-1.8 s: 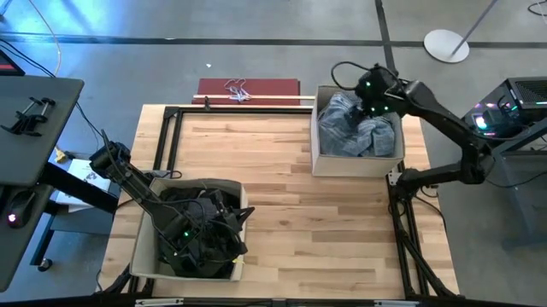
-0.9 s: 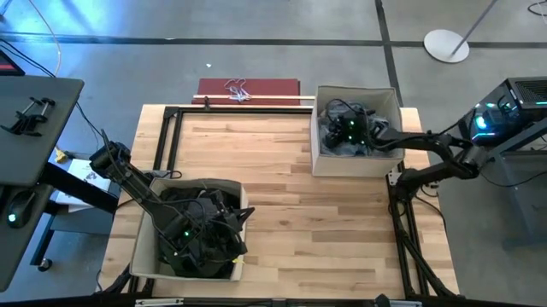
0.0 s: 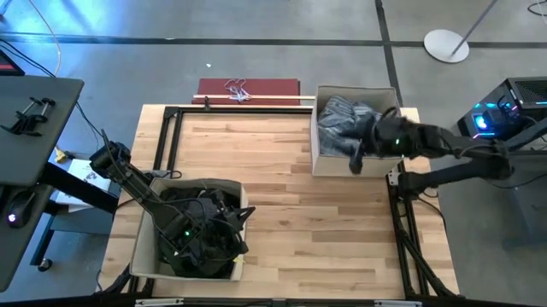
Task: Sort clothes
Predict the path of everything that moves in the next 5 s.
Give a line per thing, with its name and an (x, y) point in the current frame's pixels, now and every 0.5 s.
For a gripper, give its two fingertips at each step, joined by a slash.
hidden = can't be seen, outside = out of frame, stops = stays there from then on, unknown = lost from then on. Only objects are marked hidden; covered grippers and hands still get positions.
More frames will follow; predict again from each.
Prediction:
beige fabric bin for dark clothes: (190, 229) (190, 229) (190, 229) (190, 229) (195, 223) (222, 189) (248, 156) (269, 129) (269, 129) (268, 129) (263, 129)
pile of dark clothes: (197, 233) (197, 233) (197, 233) (197, 233) (202, 226) (226, 190) (251, 154) (270, 125) (269, 125) (269, 125) (264, 127)
robot's left gripper: (256, 207)/(256, 207) (256, 209)/(256, 209) (253, 242)/(253, 243) (206, 260)/(204, 274) (204, 274)/(201, 289) (221, 249)/(220, 250) (266, 187)/(266, 187) (286, 153)/(286, 153) (283, 149)/(282, 154) (272, 147)/(272, 153) (264, 155)/(264, 156)
robot's right gripper: (332, 143)/(336, 134) (326, 208)/(324, 197) (334, 199)/(333, 191) (326, 202)/(325, 193) (325, 202)/(324, 194) (325, 202)/(324, 193) (328, 203)/(326, 194) (335, 201)/(333, 193) (332, 184)/(332, 176) (330, 157)/(334, 147) (303, 164)/(303, 163)

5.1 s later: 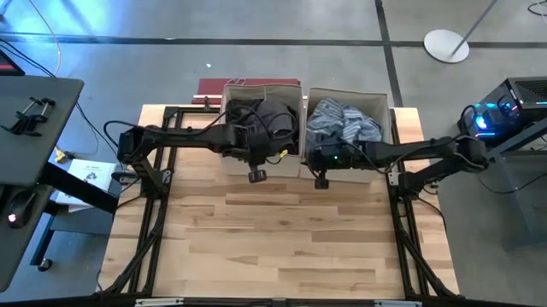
robot's left gripper: (263, 157)/(263, 157) (262, 150)/(262, 151) (263, 137)/(265, 144) (251, 175)/(251, 181) (242, 203)/(242, 203) (222, 162)/(222, 162) (216, 180)/(216, 180) (218, 184)/(218, 184) (220, 180)/(220, 180) (218, 182)/(218, 182) (214, 183)/(214, 183)
robot's right gripper: (300, 165)/(300, 165) (298, 162)/(298, 160) (305, 154)/(307, 141) (333, 214)/(332, 205) (345, 227)/(345, 226) (353, 185)/(353, 185) (351, 195)/(351, 195) (345, 178)/(345, 178) stops

